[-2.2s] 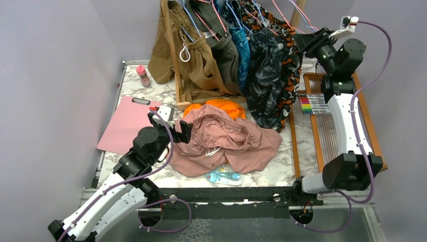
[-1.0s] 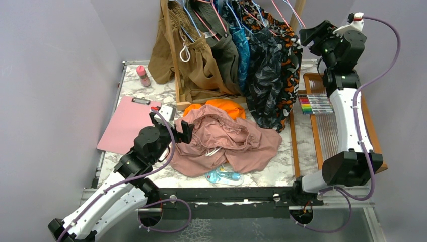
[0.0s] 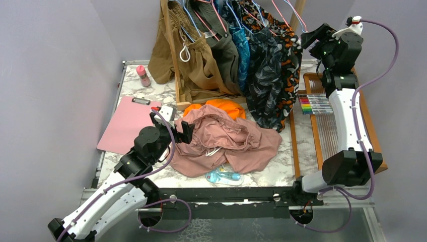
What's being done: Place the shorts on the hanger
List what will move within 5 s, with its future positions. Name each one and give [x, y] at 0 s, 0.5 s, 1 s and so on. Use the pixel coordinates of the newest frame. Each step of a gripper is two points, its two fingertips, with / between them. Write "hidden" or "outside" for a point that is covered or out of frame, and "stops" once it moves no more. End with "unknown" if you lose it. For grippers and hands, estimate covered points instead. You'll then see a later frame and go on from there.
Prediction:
light blue wire hanger: [290, 13] [288, 13] [286, 13] [286, 13] [286, 13] [284, 13] [283, 12] [280, 12] stops
robot's right gripper: [304, 35]/[317, 43] [301, 37]/[314, 45] [298, 35]/[307, 39] [292, 38]/[299, 41] [302, 30]/[315, 36] [298, 33]/[311, 39] [293, 31]/[304, 36] [291, 32]/[297, 34] [286, 35]/[291, 36] [283, 34]/[283, 34] [288, 33]/[289, 33]

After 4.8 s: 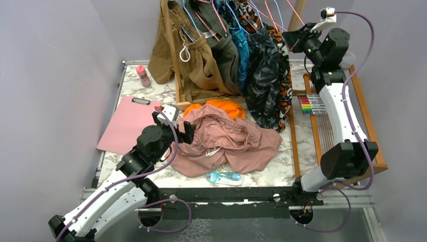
light blue wire hanger: [275, 12] [280, 12] [287, 18] [295, 24] [295, 33] [284, 45] [203, 96] [206, 120] [206, 126] [213, 128] [222, 132]
robot's left gripper: [175, 117]/[195, 124] [175, 117]/[195, 124] [175, 117]/[195, 124] [175, 117]/[194, 124] [174, 118]/[194, 124] [162, 116]/[184, 119] [133, 86]/[159, 94] [176, 101]/[194, 124] [190, 105]/[201, 125] [198, 119]/[198, 119] [210, 123]/[210, 123]
robot's right gripper: [285, 33]/[285, 33] [293, 33]/[294, 33] [297, 36]/[297, 36] [313, 40]/[313, 40] [321, 59]/[321, 59] [309, 72]/[310, 72] [249, 106]/[249, 106] [251, 126]/[251, 126] [251, 132]/[251, 132] [250, 143]/[250, 123] [224, 133]/[222, 113]

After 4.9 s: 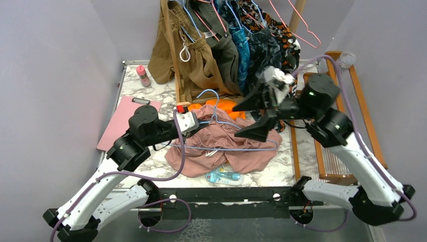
light blue wire hanger: [222, 132] [223, 132] [225, 132] [226, 134] [226, 133] [226, 132] [231, 136] [255, 142] [254, 150] stops
robot's left gripper: [209, 123]/[209, 123] [212, 122]/[212, 122] [214, 122]/[214, 122] [215, 122]/[215, 122] [216, 122]/[216, 122] [216, 122]/[216, 122] [212, 113]/[218, 128] [182, 111]/[199, 128] [217, 116]/[222, 141] [231, 133]/[229, 151] [234, 145]/[234, 145]
robot's right gripper: [233, 132]/[231, 109] [216, 129]/[216, 120] [211, 121]/[212, 117] [212, 122]/[212, 122] [212, 123]/[214, 118] [214, 121]/[215, 118] [215, 121]/[215, 121] [250, 129]/[250, 129] [244, 139]/[244, 139] [241, 140]/[241, 140] [240, 141]/[241, 139]

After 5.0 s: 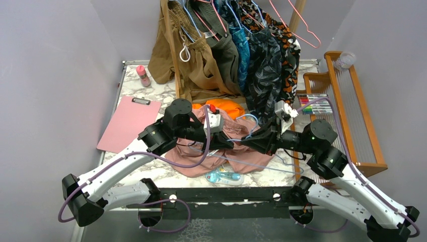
light blue wire hanger: [252, 148] [252, 146] [252, 148] [251, 147] [251, 148] [252, 148] [254, 144] [261, 140] [260, 141] [258, 142] [251, 137]
robot's left gripper: [234, 145]/[234, 145] [235, 144]/[235, 144] [233, 144]/[233, 144] [233, 144]/[233, 144] [234, 145]/[234, 145] [234, 145]/[234, 145] [226, 126]/[231, 149] [190, 120]/[210, 127] [178, 128]/[194, 128] [191, 130]/[193, 130] [190, 113]/[190, 113]
robot's right gripper: [240, 141]/[241, 138] [239, 139]/[240, 133] [239, 139]/[239, 138] [239, 143]/[240, 135] [239, 138]/[239, 138] [239, 139]/[239, 138] [245, 131]/[245, 130] [256, 123]/[256, 123] [252, 126]/[253, 126] [251, 128]/[251, 128] [244, 116]/[244, 115]

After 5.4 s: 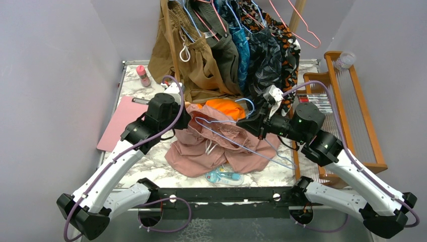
light blue wire hanger: [244, 133] [233, 131] [222, 129] [212, 126] [208, 123] [206, 118] [219, 95] [242, 79] [247, 106] [251, 130] [246, 139]
pink drawstring shorts: [220, 142] [217, 141] [214, 140] [212, 139] [210, 137] [204, 131] [196, 99] [208, 82] [222, 115] [228, 135] [225, 146]
robot's left gripper: [190, 117]/[190, 117] [192, 117]/[192, 117] [196, 118]/[196, 118] [197, 112]/[197, 112] [196, 104]/[200, 105] [192, 99]/[208, 106] [125, 69]/[143, 91] [136, 61]/[156, 85] [162, 57]/[179, 79] [211, 80]/[217, 108] [227, 118]/[227, 147]
robot's right gripper: [237, 122]/[237, 122] [223, 120]/[224, 120] [200, 121]/[200, 120] [196, 112]/[196, 111] [195, 105]/[196, 104] [194, 104]/[194, 104] [219, 75]/[219, 75] [258, 69]/[258, 68] [263, 98]/[263, 98] [258, 117]/[258, 117] [242, 132]/[242, 132]

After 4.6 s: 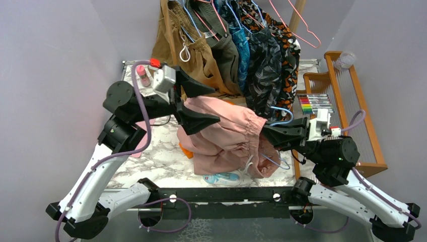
light blue wire hanger: [252, 134] [244, 140] [236, 147] [235, 148] [240, 150] [238, 149] [239, 149] stops
pink drawstring shorts: [228, 138] [224, 148] [220, 158] [217, 156] [219, 158] stops
robot's left gripper: [215, 90]/[220, 117] [230, 123]/[229, 152] [222, 123]/[224, 150] [211, 121]/[215, 148] [217, 134]/[219, 146] [228, 141]/[228, 148] [231, 146]/[231, 147] [232, 148]/[232, 148] [235, 145]/[235, 154] [236, 149]/[236, 150] [235, 149]/[235, 150]
robot's right gripper: [255, 121]/[255, 121] [239, 133]/[239, 133] [227, 137]/[227, 136] [229, 138]/[229, 137] [236, 139]/[236, 139] [233, 140]/[233, 139] [234, 144]/[234, 138] [237, 141]/[237, 141] [238, 141]/[238, 140] [242, 141]/[241, 132] [242, 128]/[242, 128]

